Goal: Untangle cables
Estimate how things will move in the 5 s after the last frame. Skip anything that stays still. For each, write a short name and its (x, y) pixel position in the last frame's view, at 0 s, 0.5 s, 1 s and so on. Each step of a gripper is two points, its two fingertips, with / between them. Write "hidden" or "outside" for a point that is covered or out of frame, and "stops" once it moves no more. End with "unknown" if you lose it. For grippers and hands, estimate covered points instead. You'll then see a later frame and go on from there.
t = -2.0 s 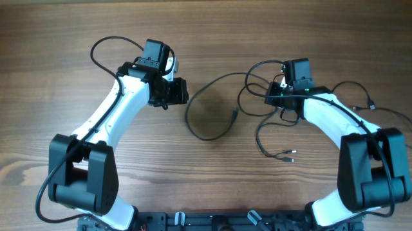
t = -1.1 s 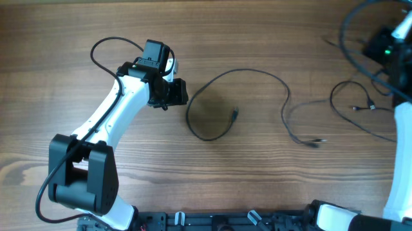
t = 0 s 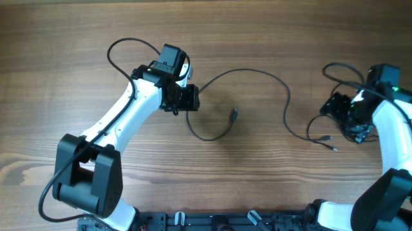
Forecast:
thin black cable: (348, 123) (350, 123) (351, 122) (343, 112) (331, 100) (326, 96) (326, 96) (326, 96) (326, 97) (335, 100) (352, 102)
robot's right gripper: (323, 111)/(346, 131) (310, 113)/(326, 128) (305, 116)/(316, 126) (298, 123)/(298, 123) (333, 65)/(333, 66) (345, 78)/(355, 84) (273, 96)/(284, 94) (273, 97)/(280, 96) (273, 98)/(278, 98) (299, 75)/(299, 75) (400, 79)/outside

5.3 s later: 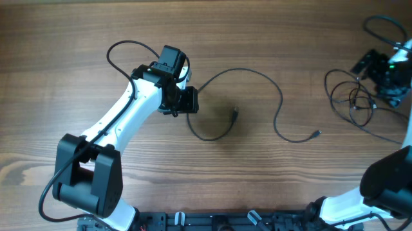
thick black cable: (244, 108) (244, 108) (244, 108) (241, 107) (239, 106) (239, 106) (240, 106) (251, 107) (284, 107) (308, 107) (319, 110)
thin black cable: (362, 103) (367, 98) stops
robot's left gripper: (182, 109)/(198, 108) (165, 105)/(183, 104) (163, 106)/(180, 104) (164, 106)/(182, 104) (163, 108)/(183, 105) (148, 107)/(171, 101) (131, 107)/(154, 97) stops
robot's right gripper: (352, 71)/(377, 94) (276, 104)/(296, 105) (273, 132)/(289, 132) (272, 125)/(272, 125) (326, 78)/(336, 81) (237, 109)/(248, 111) (228, 125)/(238, 128) (261, 104)/(261, 104) (392, 73)/(410, 88) (269, 99)/(290, 98) (280, 110)/(281, 110)

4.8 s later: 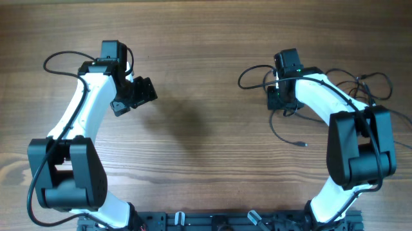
thick black cable: (314, 107) (334, 112) (346, 110) (337, 108) (341, 108) (342, 106) (342, 103) (342, 103) (349, 101) (364, 98) (362, 98)
thin black cable: (370, 96) (370, 97) (371, 97) (372, 97) (373, 97) (373, 97) (373, 98) (374, 98) (379, 98) (388, 96) (390, 95)
thin black cable with tag: (370, 110) (370, 110) (370, 110) (370, 110) (370, 110) (370, 110) (371, 110) (371, 110) (374, 110) (382, 108) (384, 107)
robot's left gripper: (132, 108)/(155, 98) (132, 110)/(155, 99) (133, 109)/(156, 99) (133, 107)/(156, 96) (133, 106)/(156, 96) (133, 106)/(156, 96) (133, 109)/(156, 98) (135, 109)/(158, 98) (139, 108)/(162, 96) (139, 104)/(162, 92) (140, 116)/(170, 110)
robot's right gripper: (271, 104)/(285, 104) (303, 106)/(304, 106) (386, 78)/(405, 97) (304, 120)/(322, 128) (299, 119)/(317, 121) (304, 124)/(304, 124) (404, 77)/(406, 78) (322, 108)/(333, 114) (303, 110)/(304, 110) (333, 98)/(335, 100) (272, 90)/(300, 88)

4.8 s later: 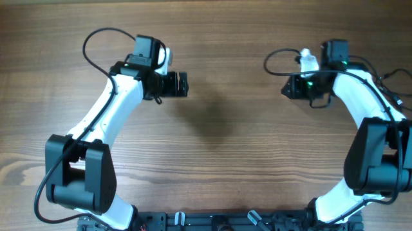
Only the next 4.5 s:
robot's left gripper: (159, 89)/(187, 88) (132, 119)/(164, 113) (121, 126)/(155, 123) (121, 129)/(155, 126) (121, 129)/(155, 126) (121, 130)/(155, 126) (121, 131)/(154, 127) (118, 118)/(150, 120) (111, 123)/(143, 121) (112, 123)/(145, 122)
robot's right gripper: (283, 91)/(290, 91) (288, 90)/(322, 86) (300, 116)/(339, 112) (305, 114)/(347, 107) (292, 117)/(330, 108) (284, 123)/(319, 115) stops

